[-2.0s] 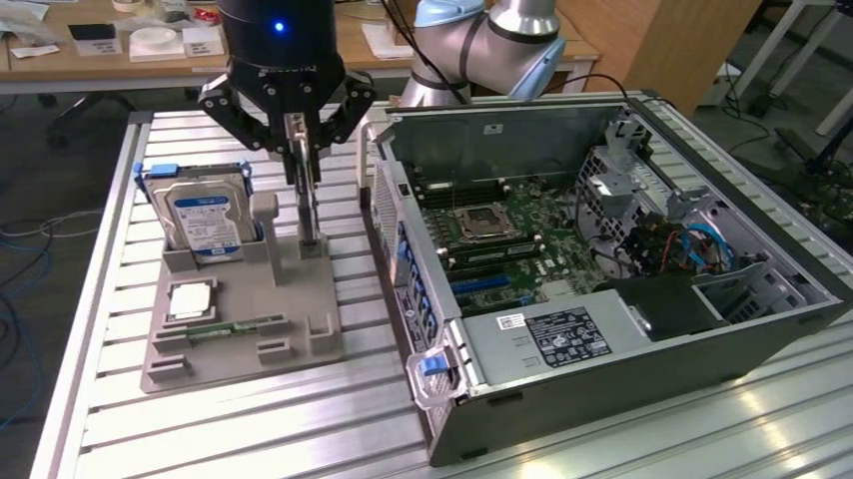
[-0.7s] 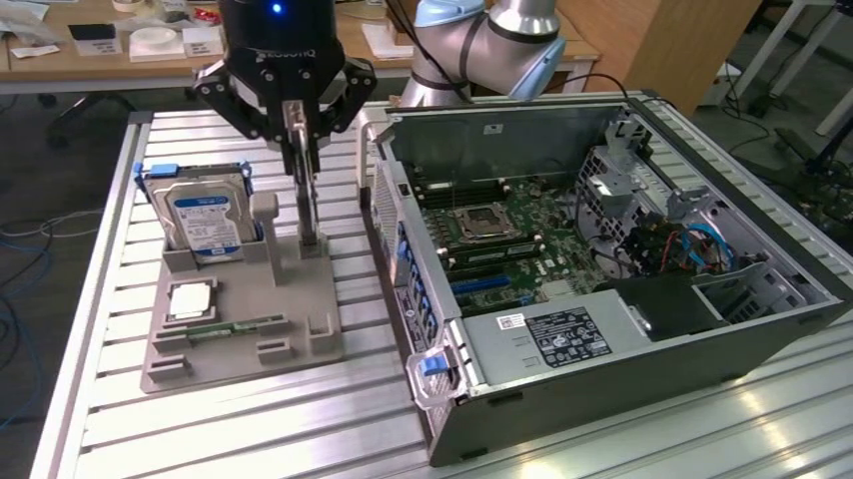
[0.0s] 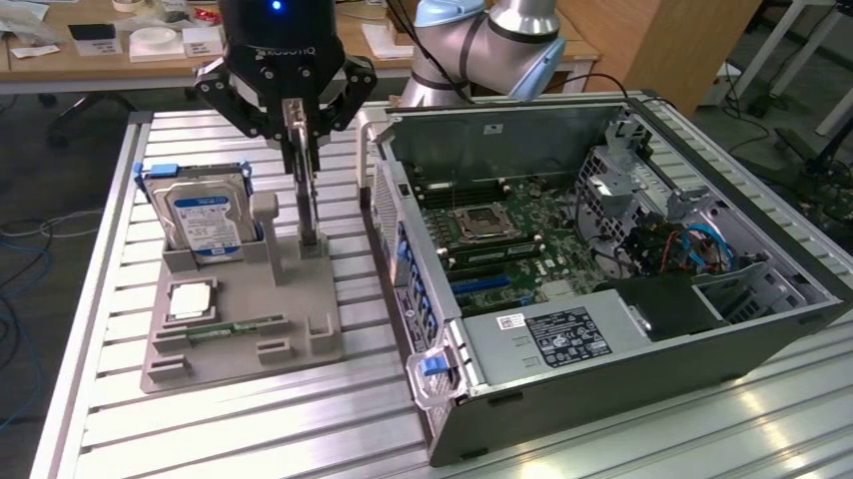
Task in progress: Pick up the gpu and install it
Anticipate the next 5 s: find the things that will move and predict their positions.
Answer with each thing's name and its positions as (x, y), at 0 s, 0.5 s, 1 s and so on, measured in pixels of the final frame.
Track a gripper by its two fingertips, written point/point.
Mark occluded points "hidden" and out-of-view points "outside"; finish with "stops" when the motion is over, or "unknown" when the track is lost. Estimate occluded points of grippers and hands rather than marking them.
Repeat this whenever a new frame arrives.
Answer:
graphics card: (303, 172) (307, 168) (314, 165) (326, 163) (338, 161) (350, 159) (363, 157) (374, 156) (385, 156) (398, 155) (411, 154)
gripper: (311, 167)/(292, 168) (313, 166)/(293, 168) (320, 166)/(301, 167) (331, 164)/(312, 165) (343, 162)/(324, 163) (355, 160)/(336, 161) (366, 159)/(347, 160) (377, 158)/(359, 159) (388, 157)/(370, 158) (399, 156)/(382, 157) (411, 154)/(394, 156)

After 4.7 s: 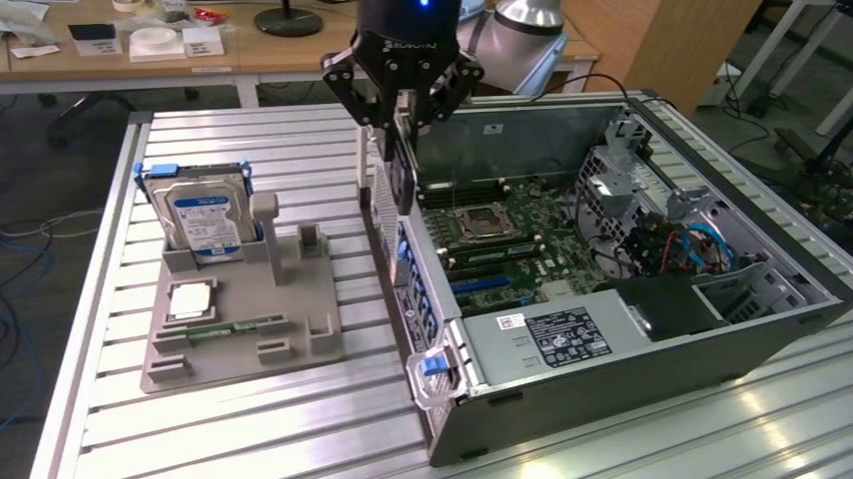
graphics card: (404, 154) (416, 153) (430, 152) (444, 151) (452, 150) (455, 150) (462, 149) (474, 148) (488, 146) (502, 144) (517, 142)
gripper: (404, 155)/(387, 156) (416, 154)/(399, 155) (428, 153)/(411, 154) (444, 151)/(427, 152) (453, 151)/(437, 151) (453, 151)/(437, 151) (459, 150)/(442, 151) (474, 149)/(458, 149) (489, 147)/(473, 148) (505, 146)/(490, 147) (522, 144)/(507, 145)

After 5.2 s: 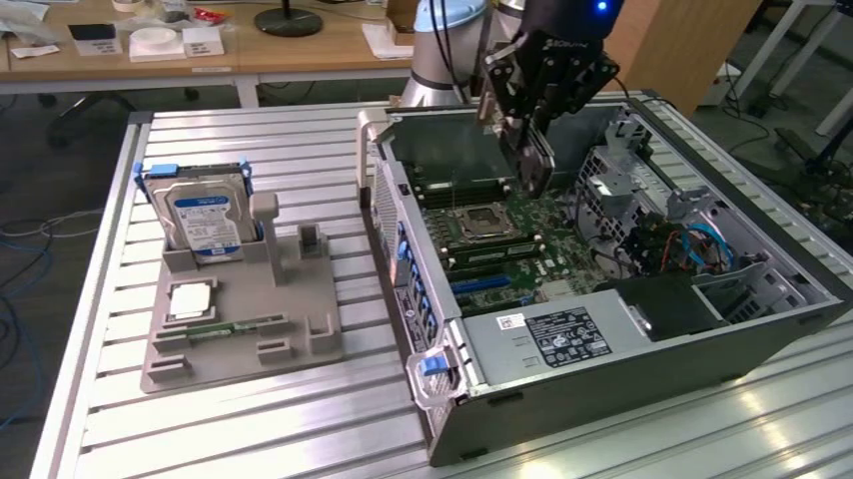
graphics card: (522, 141) (538, 139) (552, 136) (563, 135) (574, 133) (584, 132) (594, 131) (602, 130) (609, 129) stops
gripper: (529, 144)/(514, 144) (545, 142)/(530, 143) (561, 141)/(547, 141) (574, 139)/(561, 140) (585, 138)/(571, 139) (595, 138)/(581, 138) (604, 137)/(590, 137) (612, 136)/(600, 137) (622, 135)/(609, 136) (623, 135)/(610, 136) (630, 134)/(617, 135)

